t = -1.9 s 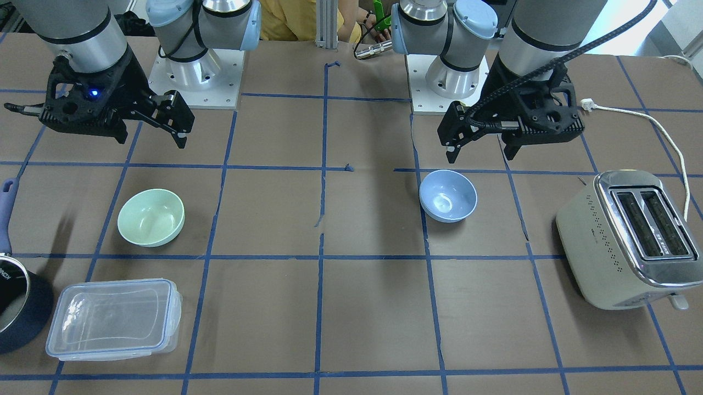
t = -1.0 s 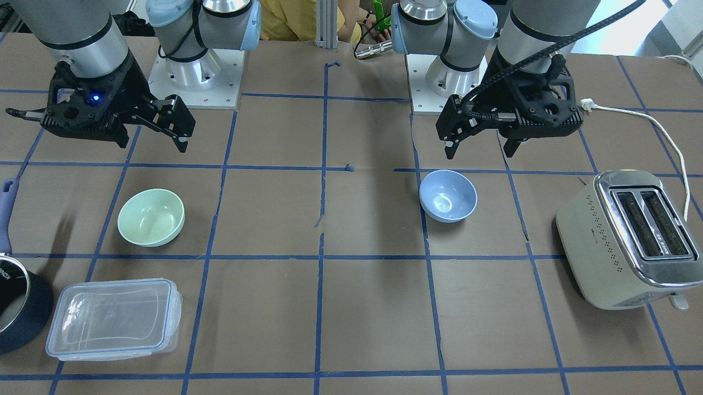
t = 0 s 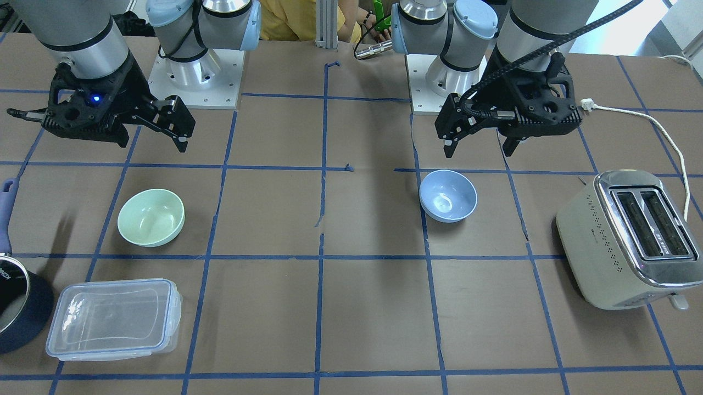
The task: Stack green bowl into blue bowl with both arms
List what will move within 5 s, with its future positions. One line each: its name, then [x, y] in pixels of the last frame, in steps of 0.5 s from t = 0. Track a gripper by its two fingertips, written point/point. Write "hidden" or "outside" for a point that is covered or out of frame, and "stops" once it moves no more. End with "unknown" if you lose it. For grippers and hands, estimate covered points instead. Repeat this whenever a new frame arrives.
green bowl: [152, 217] [152, 217] [152, 217] [152, 217] [152, 217] [152, 217] [143, 218] [128, 219] [113, 219] [104, 217] [145, 205]
blue bowl: [448, 195] [448, 195] [448, 195] [448, 195] [446, 196] [439, 197] [410, 205] [366, 218] [321, 230] stops
robot's left gripper: [505, 149]/[451, 153] [510, 156]/[458, 156] [517, 173]/[473, 169] [503, 185]/[467, 183] [486, 187]/[461, 186] [464, 191]/[462, 191] [442, 203]/[441, 204] [373, 223]/[371, 223] [350, 223]/[348, 223] [369, 230]/[349, 233] [422, 221]/[377, 221]
robot's right gripper: [183, 148]/[129, 144] [183, 148]/[129, 143] [181, 159]/[130, 159] [186, 183]/[139, 194] [185, 193]/[143, 211] [192, 195]/[154, 213] [193, 197]/[160, 214] [175, 206]/[169, 208] [151, 205]/[148, 205] [143, 203]/[140, 203] [181, 197]/[178, 197]

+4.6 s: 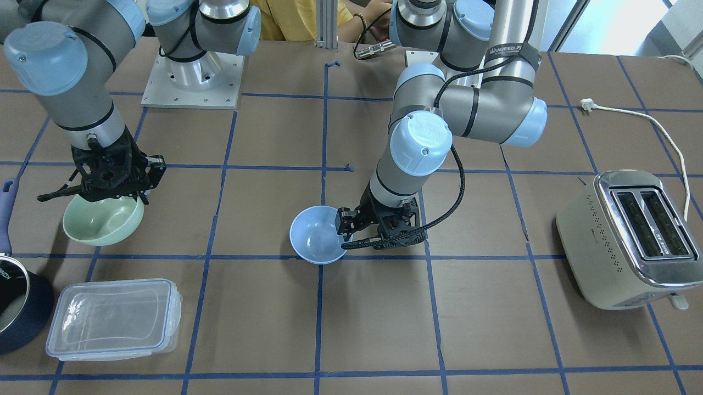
green bowl: [103, 216] [151, 203] [221, 191] [267, 201] [298, 211] [311, 220] [318, 228] stops
robot's left gripper: [374, 230]/[350, 234] [430, 218]/[384, 217] [488, 179]/[437, 174] [501, 168]/[450, 163] [502, 169]/[450, 164] [504, 168]/[452, 164] [510, 167]/[456, 163] [510, 166]/[456, 162] stops
robot's right gripper: [146, 202]/[143, 203] [190, 196]/[188, 196] [258, 194]/[256, 194] [310, 212]/[308, 212] [336, 225]/[334, 224] [344, 224]/[342, 224] [351, 228]/[334, 222] [356, 239]/[314, 225] [278, 228]/[227, 221] [196, 185]/[140, 182] [182, 153]/[126, 149]

